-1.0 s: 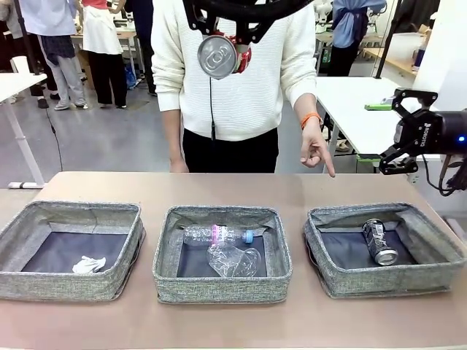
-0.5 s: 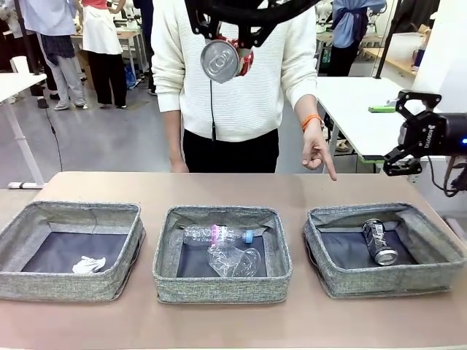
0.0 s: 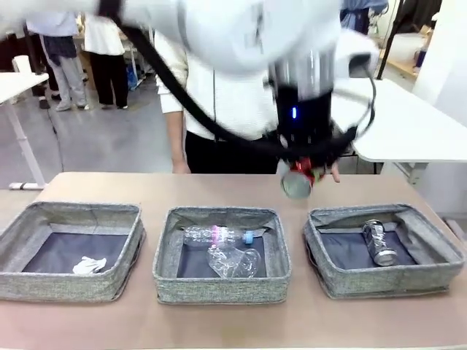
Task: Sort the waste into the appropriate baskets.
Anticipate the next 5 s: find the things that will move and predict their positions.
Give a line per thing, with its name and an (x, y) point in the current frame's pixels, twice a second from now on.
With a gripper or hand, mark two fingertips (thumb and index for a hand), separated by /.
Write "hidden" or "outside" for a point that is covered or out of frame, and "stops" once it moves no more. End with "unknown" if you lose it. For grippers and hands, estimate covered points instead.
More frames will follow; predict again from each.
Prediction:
crushed red soda can: (303, 179) (350, 212) (358, 206) (359, 229) (360, 248) stops
hand on the left: (190, 177)/(183, 188) (190, 177)/(183, 188) (190, 176)/(183, 187) (191, 176)/(184, 187) (190, 177)/(184, 188) (181, 177)/(175, 188) (171, 178)/(166, 189) (165, 178)/(160, 189) (162, 176)/(156, 187) (163, 175)/(157, 186) (169, 176)/(163, 187)
hand on the right: (307, 165)/(338, 182) (307, 163)/(339, 179) (308, 161)/(339, 178) (309, 162)/(340, 179) (306, 164)/(334, 181) (283, 172)/(301, 186) (261, 181)/(267, 192) (252, 182)/(257, 193) (246, 180)/(252, 191) (244, 179)/(249, 190) (251, 179)/(256, 190)
robot's left gripper: (313, 177)/(299, 174) (366, 215)/(354, 208) (370, 208)/(359, 201) (379, 211)/(356, 197) (389, 206)/(348, 183) (316, 160)/(279, 142) (151, 123)/(120, 129) (41, 136)/(38, 169) (17, 153)/(20, 192) (20, 148)/(22, 185) (20, 149)/(21, 186)
robot's right gripper: outside outside outside outside outside (430, 174)/(440, 131) (342, 170)/(338, 129) (338, 162)/(335, 118) (374, 149)/(378, 105) (365, 152)/(367, 108) (365, 152)/(367, 108)

